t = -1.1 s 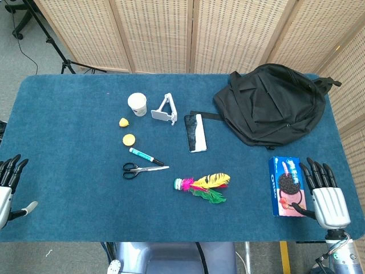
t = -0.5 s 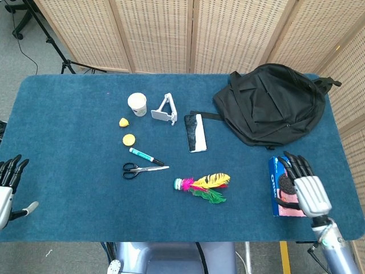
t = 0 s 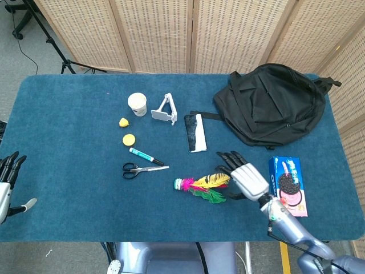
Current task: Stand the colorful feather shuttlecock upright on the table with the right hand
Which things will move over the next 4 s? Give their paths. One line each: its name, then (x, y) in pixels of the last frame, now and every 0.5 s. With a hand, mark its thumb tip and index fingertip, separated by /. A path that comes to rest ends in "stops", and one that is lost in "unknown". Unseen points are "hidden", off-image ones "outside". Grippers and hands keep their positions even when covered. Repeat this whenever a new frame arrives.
colorful feather shuttlecock: (204, 186) (204, 186) (203, 186) (202, 186) (203, 185) (203, 183) (197, 184) (192, 182) (192, 179)
right hand: (227, 194)/(216, 168) (210, 189)/(205, 174) (212, 186)/(207, 179) (210, 187)/(207, 180) (210, 183)/(205, 174) (208, 178)/(201, 167) (200, 180)/(189, 163) (197, 175)/(176, 142) (211, 164)/(194, 125)

